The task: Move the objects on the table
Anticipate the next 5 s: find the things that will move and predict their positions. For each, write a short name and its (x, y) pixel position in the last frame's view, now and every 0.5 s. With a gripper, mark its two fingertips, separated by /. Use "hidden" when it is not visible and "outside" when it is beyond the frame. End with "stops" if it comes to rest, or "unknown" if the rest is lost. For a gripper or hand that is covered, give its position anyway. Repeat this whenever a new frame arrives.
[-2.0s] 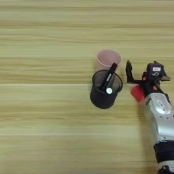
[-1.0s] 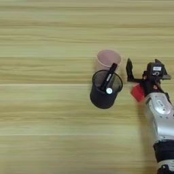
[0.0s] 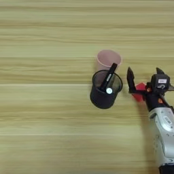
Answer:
red cube: (141, 92) (141, 92) (141, 92) (141, 92) (141, 92) (144, 93) (153, 94) (162, 95) (168, 97) stops
black robot gripper: (129, 67)/(157, 68) (129, 73)/(156, 74) (128, 77)/(154, 77) (127, 81)/(154, 82) (128, 84)/(154, 86) (132, 85)/(157, 87) (142, 86)/(164, 88) (152, 87)/(170, 88) (157, 88)/(173, 90) (151, 86)/(173, 89) (148, 83)/(172, 86)

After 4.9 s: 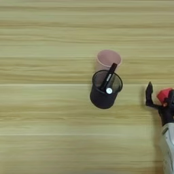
black robot gripper: (150, 82)/(173, 85) (141, 88)/(166, 90) (131, 95)/(159, 96) (121, 102)/(150, 101) (111, 109)/(138, 105) (103, 109)/(129, 102) (96, 107)/(121, 99) (95, 104)/(119, 96) (92, 101)/(117, 93) (90, 98)/(114, 90) (89, 95)/(112, 87)

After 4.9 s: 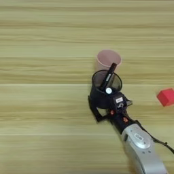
black mesh pen holder with pens: (105, 89) (105, 89) (102, 93) (88, 99) (86, 99) stops
black robot gripper: (88, 96)/(112, 87) (89, 94)/(111, 87) (86, 99)/(107, 90) (72, 107)/(93, 96) (70, 108)/(91, 96) (70, 111)/(92, 98) (73, 116)/(95, 101) (79, 119)/(102, 103) (89, 118)/(112, 104) (101, 112)/(126, 102) (105, 99)/(129, 91)

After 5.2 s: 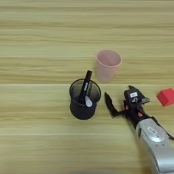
pink cup: (108, 66) (108, 66) (108, 66) (108, 66) (107, 66) (107, 65) (107, 65) (109, 66) (113, 70) (121, 77) (127, 82)
black robot gripper: (105, 92)/(129, 86) (101, 89)/(124, 82) (97, 83)/(117, 76) (93, 79)/(113, 71) (92, 76)/(111, 69) (93, 76)/(110, 69) (94, 75)/(109, 69) (96, 75)/(111, 70) (100, 79)/(116, 74) (106, 85)/(123, 81) (111, 90)/(128, 87)

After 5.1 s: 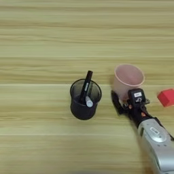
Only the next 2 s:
pink cup: (128, 83) (131, 85) stops
black robot gripper: (112, 91)/(129, 88) (114, 93)/(132, 91) (112, 98)/(133, 94) (111, 102)/(133, 98) (109, 106)/(134, 101)

